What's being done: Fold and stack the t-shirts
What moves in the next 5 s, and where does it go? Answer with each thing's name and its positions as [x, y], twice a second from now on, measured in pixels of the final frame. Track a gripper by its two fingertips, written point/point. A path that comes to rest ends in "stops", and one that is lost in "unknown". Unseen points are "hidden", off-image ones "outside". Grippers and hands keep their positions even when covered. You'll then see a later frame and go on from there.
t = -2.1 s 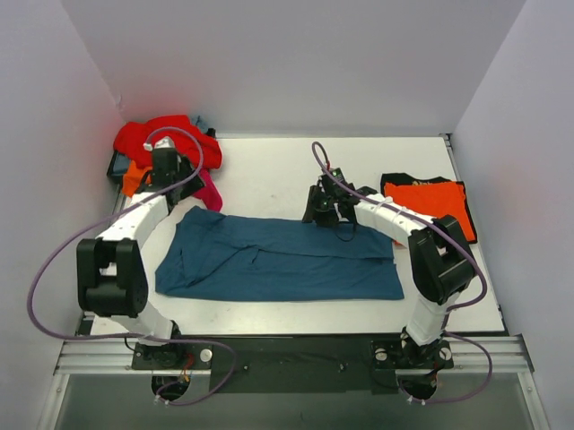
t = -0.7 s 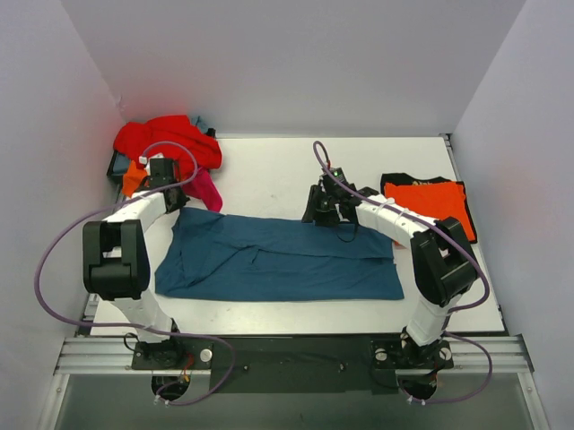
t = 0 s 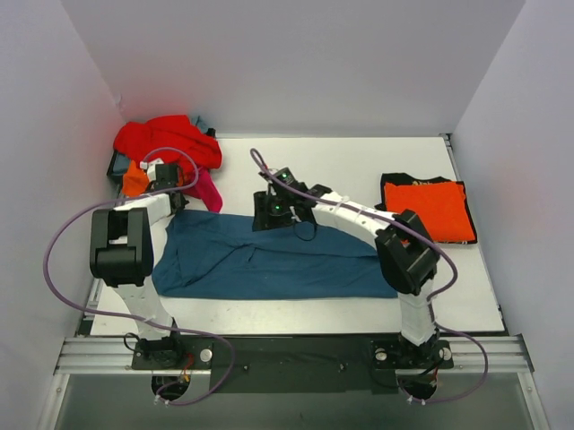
robot's left gripper: [175, 207]/[175, 207] [175, 206]/[175, 206] [175, 205]/[175, 205] [174, 204]/[174, 204] [174, 204]/[174, 204] [173, 204]/[173, 204] [172, 204]/[172, 204] [171, 206]/[172, 206] [151, 202]/[159, 197] [193, 247]/[193, 247] [185, 262]/[185, 262]
robot's right gripper: [255, 229]/[267, 227] [221, 239]/[232, 235] [216, 240]/[222, 237] [227, 250]/[229, 249] [237, 264]/[245, 260] [228, 258]/[240, 251] [214, 262]/[227, 256] [238, 290]/[250, 282] [297, 249]/[301, 248] [347, 254]/[350, 254] [358, 256]/[361, 256]

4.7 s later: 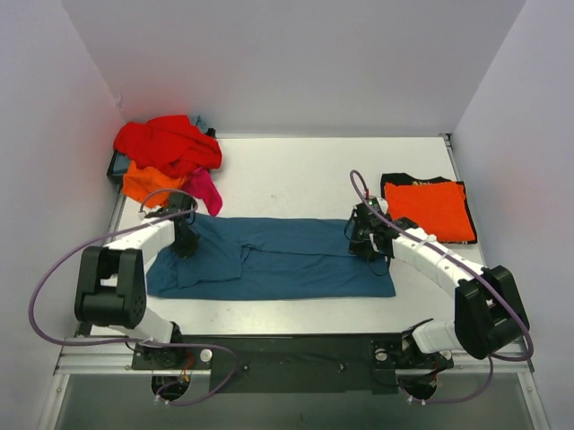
blue t-shirt: [272, 259] [266, 262] [266, 262] [274, 265] [299, 239] [287, 236] [286, 235] [285, 234] [286, 231] [291, 224] [293, 226]
robot's left gripper: [191, 253]/[191, 253] [182, 260]/[182, 260] [192, 256]/[192, 256] [234, 235]/[234, 235] [299, 190]/[299, 190] [295, 177]/[295, 177] [285, 178]/[285, 178] [263, 196]/[263, 196] [256, 202]/[256, 202] [266, 196]/[266, 196] [254, 199]/[260, 197]
robot's right gripper: [350, 251]/[353, 251] [358, 256]/[360, 257] [355, 273]/[358, 273] [326, 287]/[328, 287] [312, 292]/[315, 292] [270, 290]/[272, 290] [315, 224]/[319, 225] [314, 197]/[317, 198] [320, 194]/[322, 195] [332, 181]/[334, 182] [328, 207]/[337, 211]

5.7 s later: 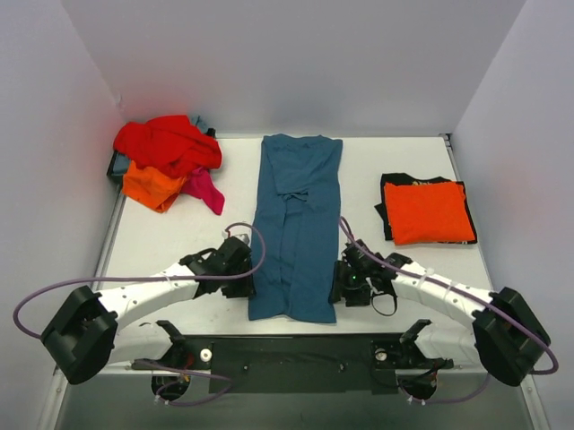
blue t-shirt: [296, 229] [296, 230] [296, 231] [297, 233] [299, 236] [299, 233] [299, 222] [300, 205] [301, 198] stops
robot's left gripper: [248, 295]/[255, 294] [244, 305]/[252, 304] [243, 317]/[252, 316] [250, 319]/[250, 319] [249, 320]/[249, 320] [249, 322]/[249, 322] [260, 272]/[260, 272] [262, 218]/[262, 218] [261, 196]/[261, 196] [265, 188]/[268, 187] [252, 216]/[265, 210]
robot's right gripper: [330, 301]/[346, 303] [331, 307]/[344, 310] [327, 317]/[330, 318] [331, 324]/[334, 325] [333, 330]/[343, 333] [336, 335]/[339, 335] [338, 285]/[341, 286] [339, 226]/[341, 227] [338, 205]/[341, 207] [336, 194]/[346, 200] [343, 228]/[355, 233]

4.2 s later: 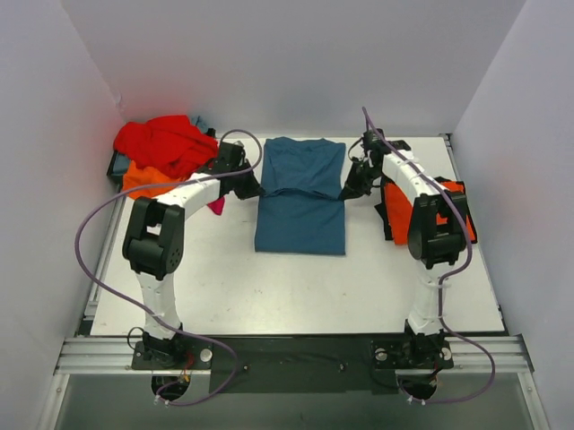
blue t-shirt: [302, 196] [301, 194] [302, 194] [302, 194] [303, 195] [304, 201] [306, 207] [306, 207] [305, 197] [305, 192] [306, 191]
robot's left gripper: [264, 192]/[264, 192] [256, 194]/[272, 185] [254, 234]/[264, 230] [249, 250]/[258, 246] [251, 248]/[259, 245] [259, 244]/[259, 244] [263, 258]/[263, 258] [262, 214]/[262, 214] [260, 178]/[260, 178] [265, 170]/[274, 165] [257, 176]/[268, 171]
robot's right gripper: [340, 198]/[342, 199] [336, 195]/[353, 204] [341, 249]/[351, 253] [339, 251]/[346, 254] [341, 250]/[343, 251] [341, 250]/[343, 251] [352, 253]/[355, 254] [360, 211]/[362, 212] [351, 177]/[353, 178] [342, 161]/[361, 177] [343, 169]/[357, 179]

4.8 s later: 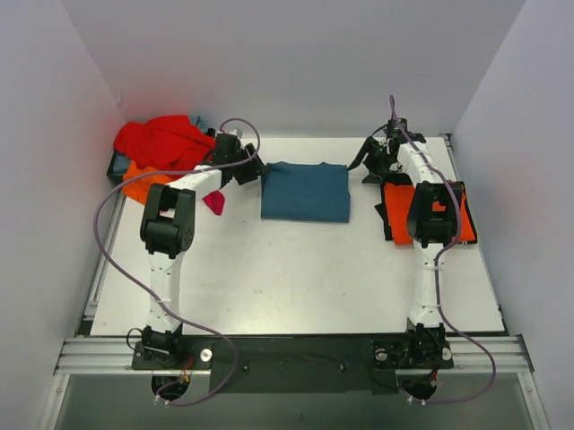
blue t-shirt: [306, 192] [306, 191] [306, 189] [306, 192] [320, 200] [364, 198] [431, 217] [440, 212] [434, 210] stops
robot's left gripper: [257, 177]/[269, 171] [261, 176]/[272, 171] [267, 170]/[276, 165] [275, 167]/[275, 167] [277, 177]/[277, 177] [324, 187]/[324, 187] [389, 207]/[389, 207] [404, 190]/[404, 190] [389, 180]/[400, 179] [368, 183]/[382, 182] [405, 166]/[405, 166]
robot's right gripper: [347, 170]/[361, 181] [339, 172]/[351, 181] [342, 173]/[346, 176] [343, 174]/[345, 176] [348, 176]/[351, 177] [421, 178]/[424, 181] [488, 197]/[490, 200] [495, 189]/[497, 192] [467, 163]/[484, 184] [468, 175]/[474, 182] [447, 188]/[449, 190]

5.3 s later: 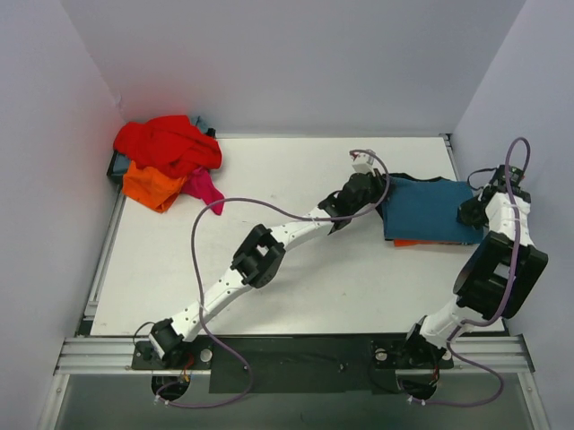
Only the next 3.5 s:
robot's left gripper: [395, 186]/[395, 186] [384, 189]/[384, 189] [383, 185]/[383, 185] [404, 213]/[404, 213] [388, 232]/[388, 232] [330, 195]/[330, 195] [236, 233]/[260, 236] [230, 236]/[253, 239]
robot's right gripper: [458, 218]/[460, 220] [465, 236]/[466, 239] [449, 200]/[451, 202] [456, 189]/[458, 191] [457, 199]/[459, 201] [388, 164]/[417, 179] [361, 222]/[391, 230] [362, 226]/[392, 234]

